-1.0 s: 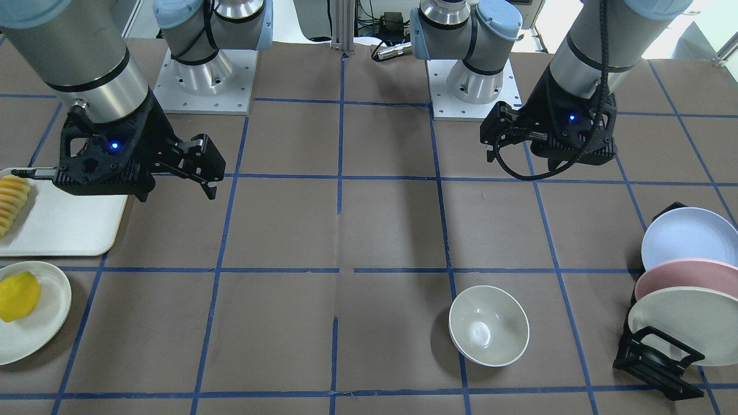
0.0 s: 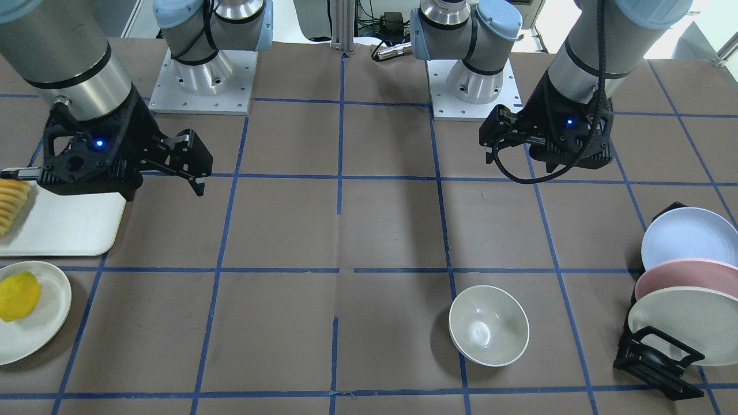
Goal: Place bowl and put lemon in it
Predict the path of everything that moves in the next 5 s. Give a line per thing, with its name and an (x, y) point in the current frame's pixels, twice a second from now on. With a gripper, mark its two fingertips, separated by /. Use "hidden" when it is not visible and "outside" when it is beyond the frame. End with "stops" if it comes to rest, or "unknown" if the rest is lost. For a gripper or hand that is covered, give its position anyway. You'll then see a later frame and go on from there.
white bowl: (489, 326) (489, 326) (489, 326) (489, 326) (489, 326) (488, 326) (476, 328) (464, 330) (402, 313) (347, 293) (341, 282)
yellow lemon: (17, 296) (17, 296) (17, 296) (17, 296) (17, 296) (17, 296) hidden hidden hidden (38, 175) (115, 178)
robot's left gripper: (544, 169)/(489, 161) (551, 177)/(496, 169) (557, 203)/(503, 197) (558, 269)/(507, 264) (567, 308)/(521, 307) (551, 321)/(509, 320) (528, 332)/(514, 331) (515, 337)/(515, 337) (440, 318)/(440, 318) (374, 287)/(374, 287) (372, 278)/(372, 278)
robot's right gripper: (197, 194)/(134, 199) (74, 232)/(12, 235) (0, 268)/outside (17, 301)/outside (43, 301)/outside (45, 299)/(6, 303) (22, 291)/outside outside outside (53, 173)/(13, 177) (142, 174)/(103, 175)

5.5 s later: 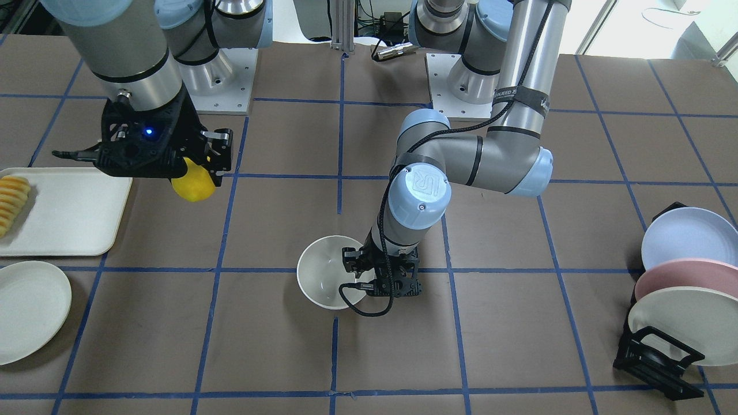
yellow lemon: (193, 181) (241, 211) (289, 242) (318, 262) (327, 272) (337, 282) stops
robot's left gripper: (379, 275)/(360, 275) (445, 276)/(398, 278) (525, 251)/(470, 251) (541, 246)/(484, 247) (519, 225)/(462, 222) (513, 181)/(456, 176) (517, 167)/(462, 163) (513, 161)/(459, 158) stops
robot's right gripper: (217, 182)/(180, 182) (233, 188)/(196, 188) (294, 222)/(261, 224) (340, 266)/(311, 268) (350, 278)/(324, 280) (356, 272)/(315, 276) (339, 226)/(288, 228) (294, 173)/(237, 171) (250, 168)/(190, 166) (225, 164)/(166, 164) (228, 162)/(170, 162)

